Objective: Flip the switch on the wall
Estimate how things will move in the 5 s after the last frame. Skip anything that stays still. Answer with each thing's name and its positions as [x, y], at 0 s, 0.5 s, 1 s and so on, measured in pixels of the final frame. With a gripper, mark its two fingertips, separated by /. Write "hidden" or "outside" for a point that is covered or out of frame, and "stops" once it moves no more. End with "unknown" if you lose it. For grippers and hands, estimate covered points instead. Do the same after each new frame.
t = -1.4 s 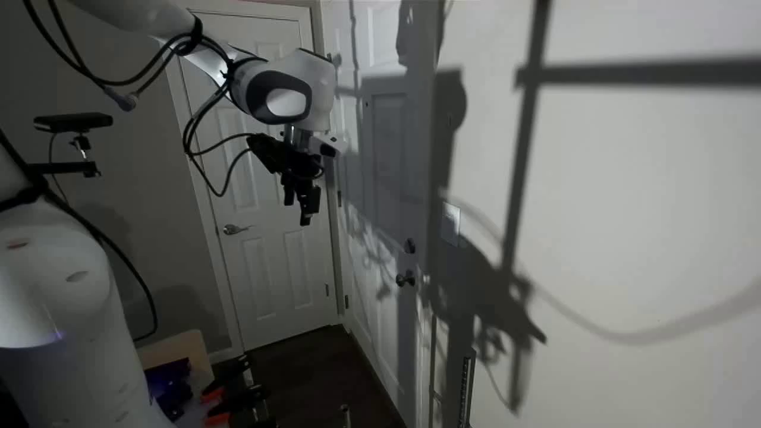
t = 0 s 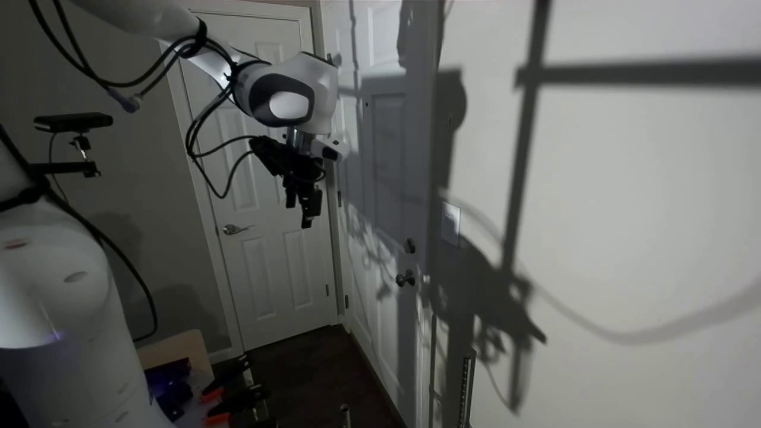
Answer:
gripper: [306, 227]/[316, 215] [332, 239]/[340, 228] [358, 250]/[365, 240] [387, 253]/[392, 248] [397, 253]/[402, 250] [403, 253]/[408, 250] [409, 252]/[415, 250] [420, 246]/[425, 243] [429, 241]/[432, 237] [435, 236]/[438, 232] [440, 231]/[444, 228]

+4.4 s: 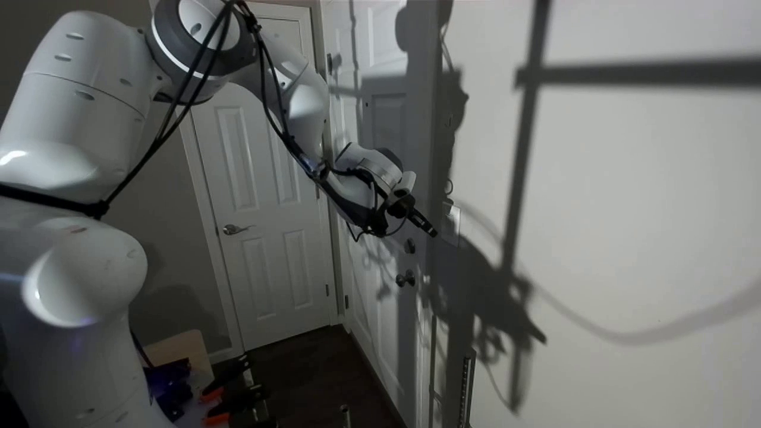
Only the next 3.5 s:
gripper: [434, 237]/[436, 233] [440, 232]/[443, 229] [440, 228]/[444, 225] [441, 224]/[444, 221] [442, 221]/[445, 217] stops

